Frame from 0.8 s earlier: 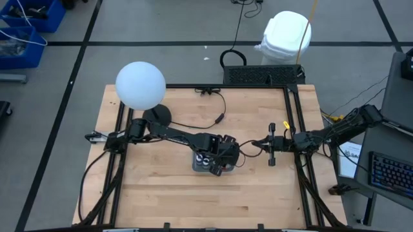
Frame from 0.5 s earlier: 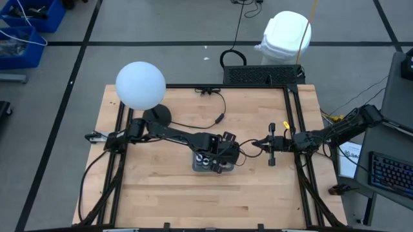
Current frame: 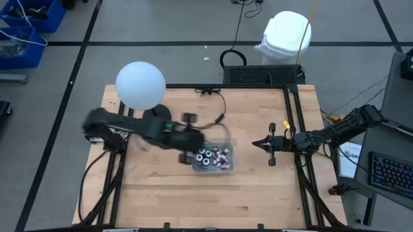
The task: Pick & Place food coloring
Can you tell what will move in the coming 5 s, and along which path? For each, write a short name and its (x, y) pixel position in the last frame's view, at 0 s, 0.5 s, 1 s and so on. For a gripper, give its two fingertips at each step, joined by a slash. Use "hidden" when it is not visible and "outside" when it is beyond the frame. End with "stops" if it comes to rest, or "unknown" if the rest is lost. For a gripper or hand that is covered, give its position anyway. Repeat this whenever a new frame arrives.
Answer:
robot's left gripper: (202, 137)/(202, 138) (169, 144)/(169, 144) (164, 147)/(164, 147) (163, 141)/(163, 142) (162, 143)/(162, 143) stops

